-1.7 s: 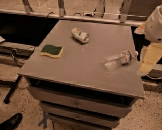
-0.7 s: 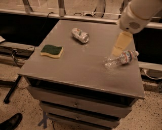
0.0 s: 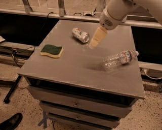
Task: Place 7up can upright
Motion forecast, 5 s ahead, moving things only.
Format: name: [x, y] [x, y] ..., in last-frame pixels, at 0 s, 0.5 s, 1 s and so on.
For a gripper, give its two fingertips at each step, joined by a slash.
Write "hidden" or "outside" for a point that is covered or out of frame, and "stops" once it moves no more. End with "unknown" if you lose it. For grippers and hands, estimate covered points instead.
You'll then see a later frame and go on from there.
silver 7up can: [80, 36] [80, 36] [80, 36] [80, 36] [80, 36] [80, 36] [82, 35] [82, 34] [80, 30] [76, 27] [71, 26]
robot gripper with yellow fingers: [91, 47]/[100, 22] [78, 41]/[90, 20] [70, 36]/[83, 19] [66, 34]/[80, 19] [65, 36]/[80, 21] [68, 38]/[84, 24] [73, 37]/[84, 27] [74, 35]/[81, 28] [70, 29]/[76, 22] [66, 25]/[72, 18] [61, 23]/[67, 17]

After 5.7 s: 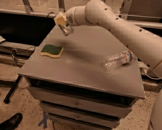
silver 7up can: [64, 24] [63, 24] [64, 27] [66, 30] [70, 31] [72, 32] [73, 33] [70, 31] [73, 27] [71, 30] [69, 31]
clear plastic water bottle: [120, 59] [120, 59] [120, 59] [120, 59] [120, 59] [120, 59] [120, 59] [123, 63] [124, 65] stops
robot gripper with yellow fingers: [55, 21]/[61, 15] [54, 21]/[61, 15] [56, 23]/[64, 18] [58, 26]/[67, 21] [63, 27]/[72, 22] [64, 29]/[73, 23] [65, 32]/[75, 26] [66, 38]/[87, 27] [67, 38]/[92, 26] [66, 33]/[88, 21] [64, 29]/[85, 17]

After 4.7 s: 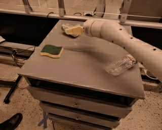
silver 7up can: [70, 30] [68, 32] [67, 33] [66, 34] [64, 35] [66, 34] [65, 35] stops
robot gripper with yellow fingers: [65, 32]/[87, 20] [63, 27]/[84, 16] [60, 23]/[80, 12] [56, 25]/[75, 13] [54, 29]/[72, 17] [57, 33]/[75, 20] [57, 37]/[75, 23] [54, 37]/[74, 25] [50, 37]/[71, 25] [52, 35]/[66, 26] [54, 34]/[62, 27]

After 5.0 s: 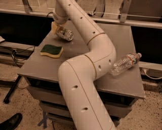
silver 7up can: [64, 34] [72, 25] [86, 13] [93, 5] [97, 6] [98, 11] [99, 16] [113, 16] [122, 20] [123, 24] [125, 29]
robot gripper with yellow fingers: [54, 34]/[62, 27] [62, 23]/[70, 16] [74, 7]/[82, 0] outside outside outside [90, 4]/[98, 1] [106, 5]/[113, 2] [117, 9]/[124, 6] [119, 14]/[126, 11] [123, 20]/[128, 17]

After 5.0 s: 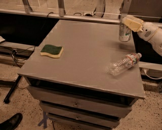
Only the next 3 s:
silver 7up can: [125, 29] [126, 32] [127, 34] [126, 37] stops
robot gripper with yellow fingers: [123, 20]/[128, 17] [124, 23]/[130, 19] [126, 25]/[131, 21] [127, 30]/[133, 25] [129, 38]/[137, 28] [137, 32]/[145, 22] [152, 16]/[159, 11]

